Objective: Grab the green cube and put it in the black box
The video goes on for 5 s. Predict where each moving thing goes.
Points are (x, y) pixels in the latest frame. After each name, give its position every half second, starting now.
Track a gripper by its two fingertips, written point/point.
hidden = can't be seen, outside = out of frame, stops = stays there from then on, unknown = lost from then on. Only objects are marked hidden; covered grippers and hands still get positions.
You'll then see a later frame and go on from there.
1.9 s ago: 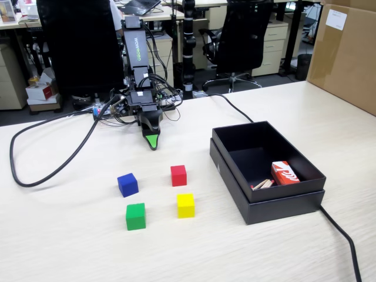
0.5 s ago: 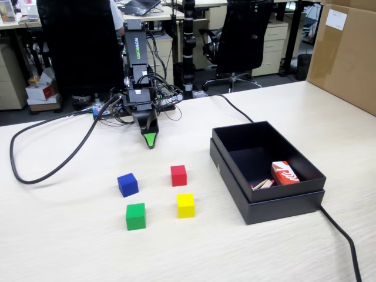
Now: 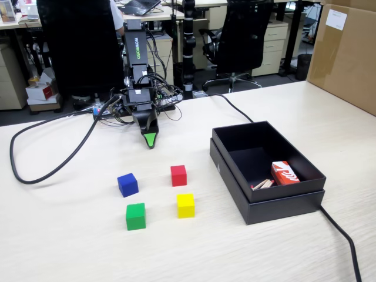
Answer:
black robot gripper: (151, 147)/(145, 129) (151, 147)/(145, 129) (151, 147)/(145, 129) (152, 147)/(148, 133) (152, 140)/(150, 132) (152, 121)/(152, 117) (143, 132)/(142, 136) (134, 178)/(133, 188) (134, 198)/(133, 210) (135, 210)/(135, 223) (136, 211)/(136, 222)

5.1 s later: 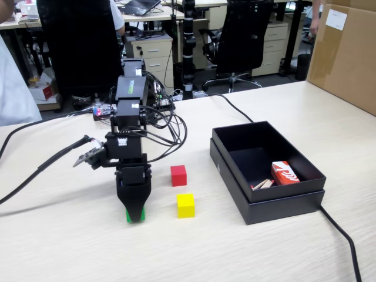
green cube: (135, 211) (136, 175) (213, 116) (235, 134) (239, 149) (243, 165) (248, 171) stops
black robot gripper: (136, 211)/(136, 221) (137, 176)/(137, 186) (210, 120)/(220, 123) (229, 137)/(244, 140) (233, 149)/(248, 153) (232, 148)/(250, 152) (222, 132)/(242, 127) (182, 121)/(196, 108) (172, 130)/(182, 115) (163, 138)/(169, 121) (155, 145)/(158, 127)

